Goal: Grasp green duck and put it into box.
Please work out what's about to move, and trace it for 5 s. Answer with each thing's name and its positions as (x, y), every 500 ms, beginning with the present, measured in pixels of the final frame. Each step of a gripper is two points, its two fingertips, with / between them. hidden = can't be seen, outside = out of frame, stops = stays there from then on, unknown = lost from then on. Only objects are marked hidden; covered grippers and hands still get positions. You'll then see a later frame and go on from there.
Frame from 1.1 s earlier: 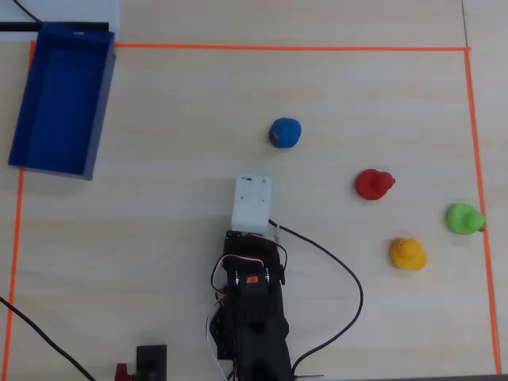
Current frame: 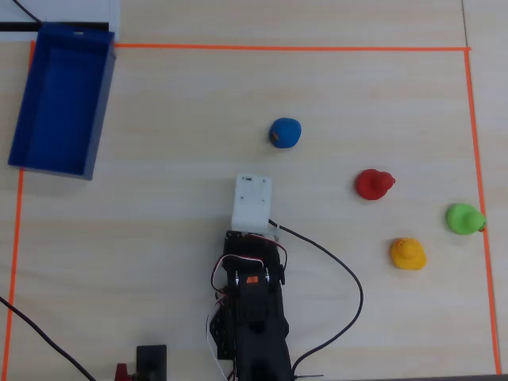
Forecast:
green rubber duck: (465, 219) (465, 219) (465, 219) hidden hidden hidden hidden (458, 208) (441, 180) (424, 152) hidden
gripper: (247, 236)/(242, 235) (248, 236)/(244, 235) (252, 236)/(252, 236) (332, 182)/(321, 173) (485, 197)/(469, 160) (506, 219)/(493, 183) outside/(501, 199) (496, 235)/(483, 201) (489, 226)/(483, 213) (474, 165)/(473, 161) (227, 150)/(224, 147)

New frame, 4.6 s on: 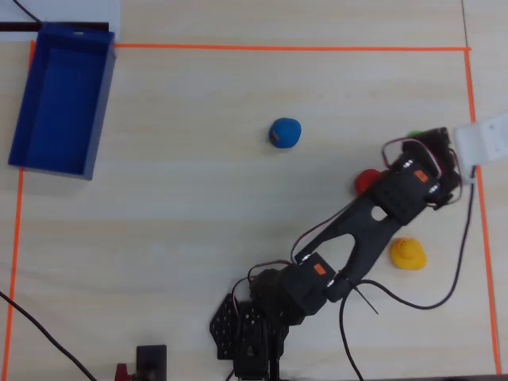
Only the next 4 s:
green rubber duck: (421, 146) hidden (79, 148) (57, 145) (50, 122) (54, 108) stops
gripper: (431, 147)/(430, 142) (188, 157)/(185, 154) (100, 139)/(96, 137) (63, 132)/(60, 131) (46, 126)/(33, 122) (72, 100)/(66, 97) (158, 96)/(158, 96) (234, 189)/(234, 189) (247, 236)/(246, 236)

